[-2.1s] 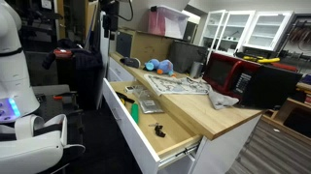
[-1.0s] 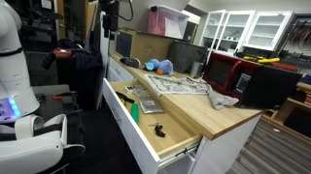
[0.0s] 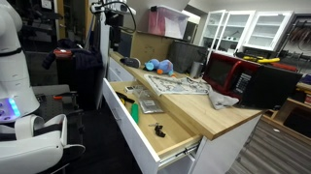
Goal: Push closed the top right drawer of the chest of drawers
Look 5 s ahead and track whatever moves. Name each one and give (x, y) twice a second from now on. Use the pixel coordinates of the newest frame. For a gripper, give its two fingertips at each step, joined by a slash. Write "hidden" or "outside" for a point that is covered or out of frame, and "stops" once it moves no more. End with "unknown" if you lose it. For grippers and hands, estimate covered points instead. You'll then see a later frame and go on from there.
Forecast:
white wooden drawer: (142, 120) (142, 120) (142, 120) (142, 120) (142, 120) (142, 120) (143, 120) (144, 119) (152, 118) (160, 116) (164, 115)
gripper: (116, 51)/(112, 48) (118, 72)/(117, 68) (110, 88)/(108, 85) (109, 96)/(105, 94) (112, 97)/(108, 94) (109, 107)/(107, 103) (115, 107)/(115, 106) (119, 115)/(119, 115) (131, 113)/(131, 113) (146, 108)/(146, 108) (154, 101)/(154, 101)

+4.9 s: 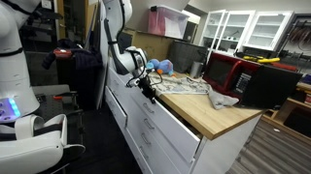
gripper: (154, 103)/(154, 103) (141, 92)/(141, 92) (132, 90)/(130, 90) (134, 92)/(130, 91) (148, 96)/(145, 96) (150, 105)/(150, 104) (155, 108)/(155, 108) (156, 108)/(156, 108) (160, 106)/(160, 106) (153, 100)/(153, 100) (140, 96)/(140, 96)

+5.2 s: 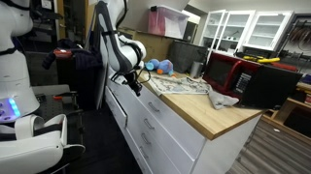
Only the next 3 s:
gripper: (138, 95)/(138, 95) (132, 95)/(132, 95) (128, 96)/(128, 96) (127, 95)/(124, 90) (127, 90)/(124, 84) (130, 83)/(127, 77) (139, 60)/(134, 56)

